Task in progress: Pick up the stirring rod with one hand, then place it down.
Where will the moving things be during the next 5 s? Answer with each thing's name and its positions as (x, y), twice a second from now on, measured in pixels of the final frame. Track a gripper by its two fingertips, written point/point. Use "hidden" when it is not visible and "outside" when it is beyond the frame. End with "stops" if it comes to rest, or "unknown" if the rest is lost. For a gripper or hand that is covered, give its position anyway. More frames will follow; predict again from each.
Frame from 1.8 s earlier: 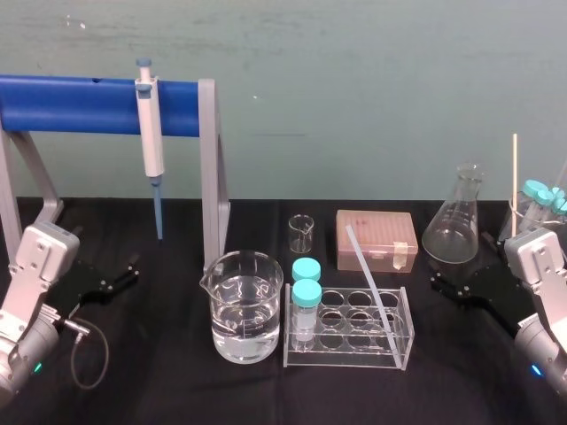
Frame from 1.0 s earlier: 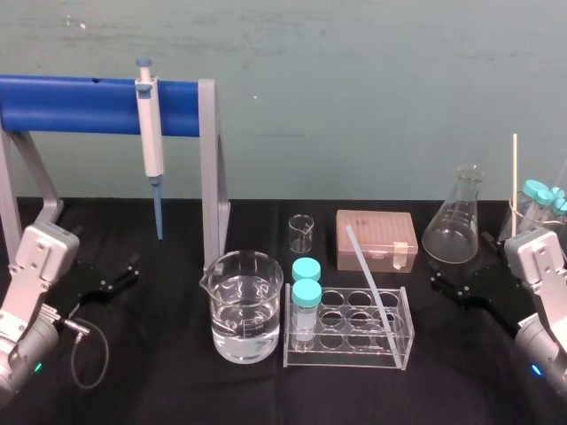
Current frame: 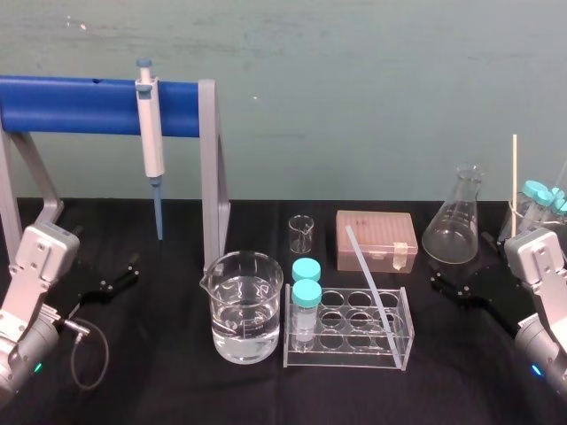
translucent white stirring rod: (375, 297) (375, 297) (375, 297) (375, 297) (375, 297) (375, 297) (375, 297) (375, 297) (375, 287) (379, 274) (389, 251)
robot's right gripper: (430, 265)/(479, 241) (436, 238)/(486, 215) (403, 207)/(447, 187) (354, 227)/(390, 203) (338, 267)/(371, 241) (334, 276)/(367, 248) (336, 272)/(363, 250) (345, 265)/(357, 255) (352, 262)/(355, 259) (358, 237)/(361, 234) (374, 232)/(377, 229)

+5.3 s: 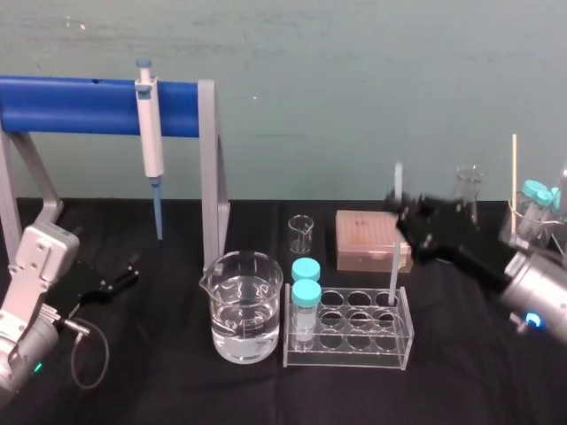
translucent white stirring rod: (397, 234) (408, 135) (408, 135) (407, 135) (407, 137) (408, 138) (408, 139) (407, 141) (406, 154) (407, 181) (407, 221)
robot's right gripper: (385, 204)/(389, 201) (405, 98)/(408, 95) (403, 94)/(407, 92) (401, 99)/(405, 96) (402, 101)/(406, 99) (403, 104)/(407, 101) (403, 104)/(407, 102) (401, 106)/(405, 103) (399, 110)/(403, 108) (401, 157)/(404, 154) (401, 199)/(404, 196)

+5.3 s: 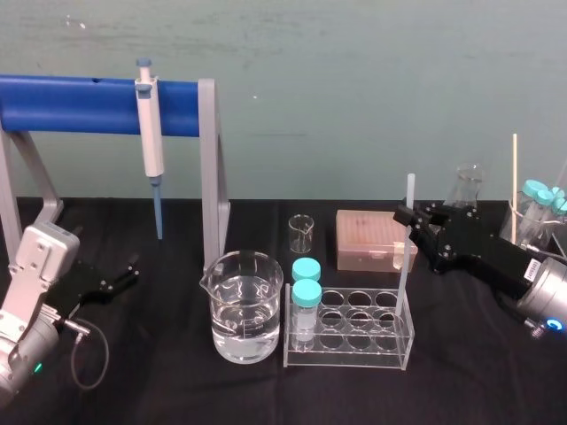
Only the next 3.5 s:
translucent white stirring rod: (407, 244) (400, 258) (394, 259) (388, 267) (384, 284) (382, 285) (379, 292) (376, 296)
robot's right gripper: (396, 213)/(399, 210) (390, 227)/(392, 224) (385, 228)/(387, 225) (378, 238)/(381, 235) (372, 253)/(375, 251) (372, 254)/(375, 251) (364, 257)/(377, 243) (368, 243)/(397, 218)

